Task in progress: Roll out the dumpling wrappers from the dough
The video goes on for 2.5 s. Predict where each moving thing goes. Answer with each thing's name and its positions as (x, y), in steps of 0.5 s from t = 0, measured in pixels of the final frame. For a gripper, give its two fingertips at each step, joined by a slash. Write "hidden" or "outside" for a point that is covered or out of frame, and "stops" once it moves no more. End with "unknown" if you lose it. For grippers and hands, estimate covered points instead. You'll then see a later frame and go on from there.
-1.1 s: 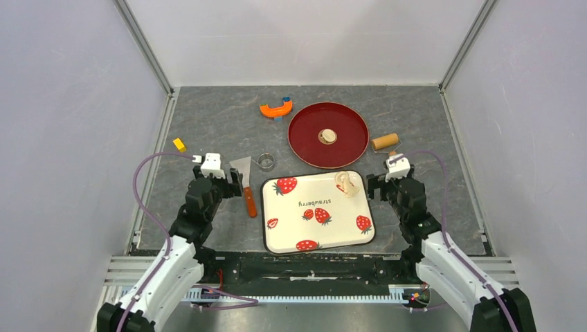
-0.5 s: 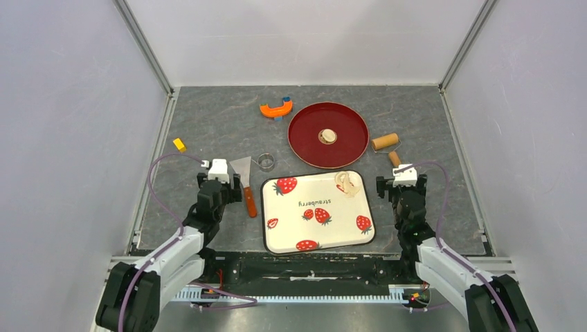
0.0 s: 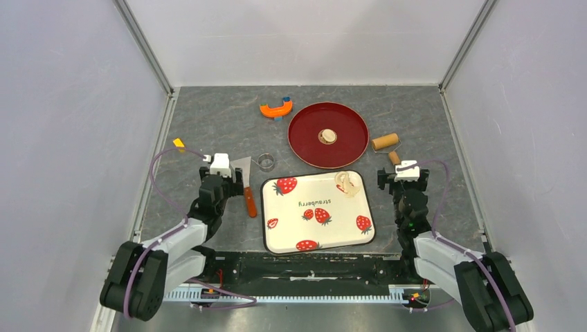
robot's left gripper: (217, 175)/(239, 175) (217, 161)/(238, 161) (211, 159)/(232, 158) (209, 162)/(230, 162) (208, 157)/(229, 156) (208, 158)/(229, 157)

